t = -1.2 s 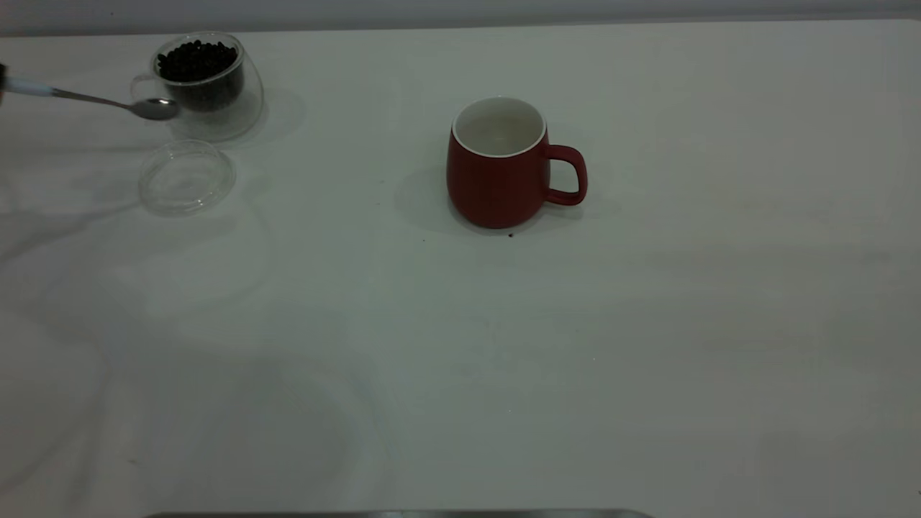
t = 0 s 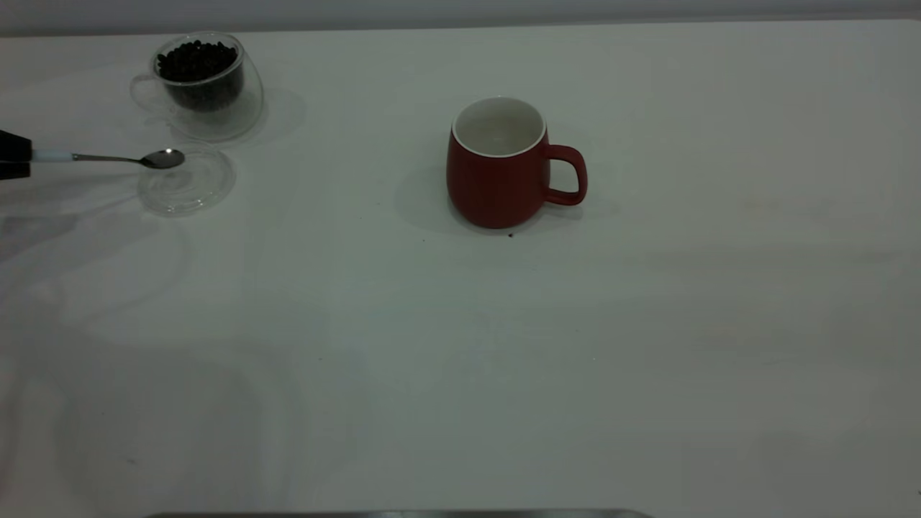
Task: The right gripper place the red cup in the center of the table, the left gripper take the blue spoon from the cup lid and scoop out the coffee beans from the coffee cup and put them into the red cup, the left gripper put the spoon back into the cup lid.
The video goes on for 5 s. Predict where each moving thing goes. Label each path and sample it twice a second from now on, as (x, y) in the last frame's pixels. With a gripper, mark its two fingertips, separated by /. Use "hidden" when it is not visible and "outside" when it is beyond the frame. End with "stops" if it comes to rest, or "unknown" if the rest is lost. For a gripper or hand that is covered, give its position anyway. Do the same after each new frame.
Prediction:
metal spoon with light blue handle: (96, 158) (143, 168) (169, 166) (168, 174) stops
clear glass cup lid: (187, 177) (187, 177) (207, 172) stops
robot's left gripper: (22, 165)/(23, 154) (77, 175)/(79, 166) (109, 175)/(112, 166) (102, 190)/(112, 164) (82, 197)/(102, 156) outside outside outside outside outside outside

